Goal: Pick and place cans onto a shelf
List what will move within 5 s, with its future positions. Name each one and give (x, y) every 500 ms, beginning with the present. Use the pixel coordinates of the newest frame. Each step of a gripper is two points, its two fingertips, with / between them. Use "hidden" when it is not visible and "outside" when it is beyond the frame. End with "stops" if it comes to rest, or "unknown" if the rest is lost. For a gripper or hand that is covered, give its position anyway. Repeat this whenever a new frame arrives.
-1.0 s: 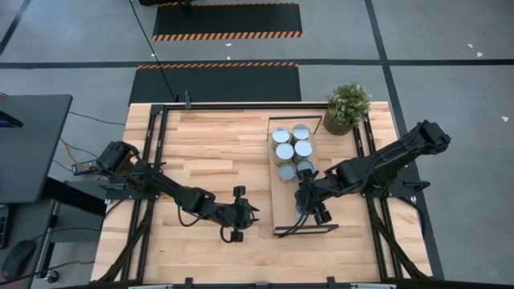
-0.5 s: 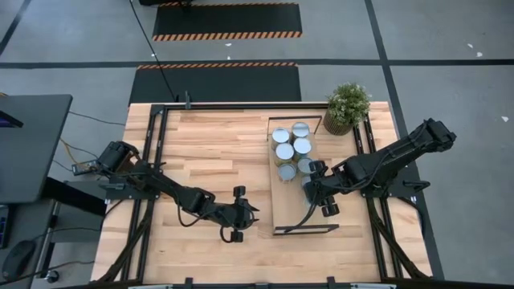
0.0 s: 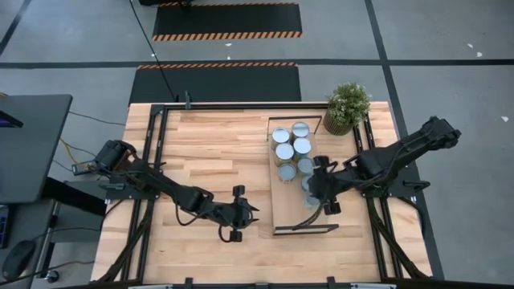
robot's left gripper: (259, 211)/(258, 220) (254, 210)/(254, 218) (247, 201)/(247, 210) (236, 184)/(236, 193) (218, 168)/(219, 175) (208, 160)/(209, 168) (198, 154)/(199, 162) (195, 163)/(195, 171) stops
robot's right gripper: (310, 197)/(307, 185) (321, 193)/(320, 180) (322, 192)/(320, 179) (324, 187)/(320, 175) (326, 174)/(324, 162) (327, 166)/(326, 154) (326, 160)/(327, 149) (324, 151)/(326, 142) stops

